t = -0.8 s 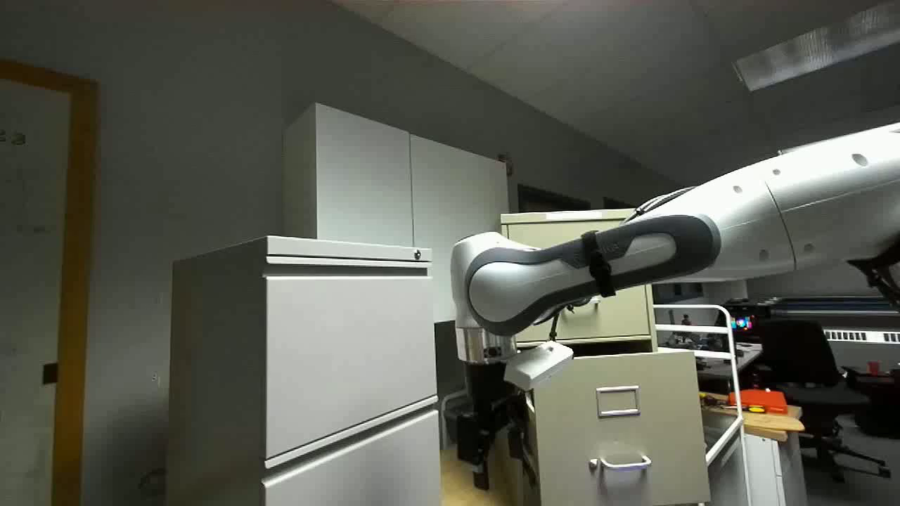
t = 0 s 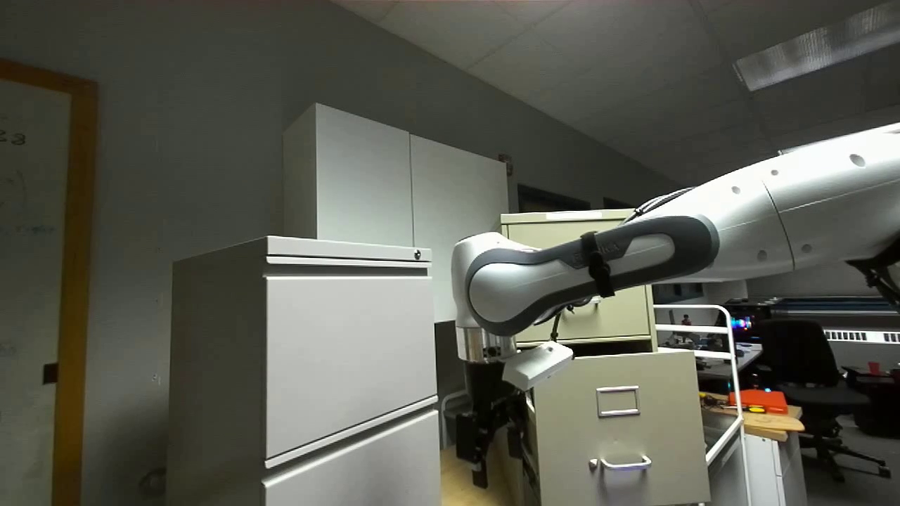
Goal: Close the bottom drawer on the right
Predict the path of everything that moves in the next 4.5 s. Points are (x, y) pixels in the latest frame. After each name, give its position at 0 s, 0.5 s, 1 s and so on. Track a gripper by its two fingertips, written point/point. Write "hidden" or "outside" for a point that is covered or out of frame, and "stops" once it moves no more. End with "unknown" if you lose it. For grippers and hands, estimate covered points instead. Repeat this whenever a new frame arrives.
beige filing cabinet drawer with empty label holder: (616, 432) (616, 432) (616, 432) (616, 432) (616, 432) (608, 424) (600, 417) (596, 413) (592, 410) (591, 408)
black robot gripper: (480, 485)/(516, 455) (506, 481)/(528, 465) (532, 477)/(540, 474) (541, 475)/(546, 474) (547, 472)/(551, 472) (551, 459)/(556, 459) (555, 446)/(560, 446) (553, 432)/(559, 432) (550, 419)/(556, 419) (548, 412)/(554, 412)

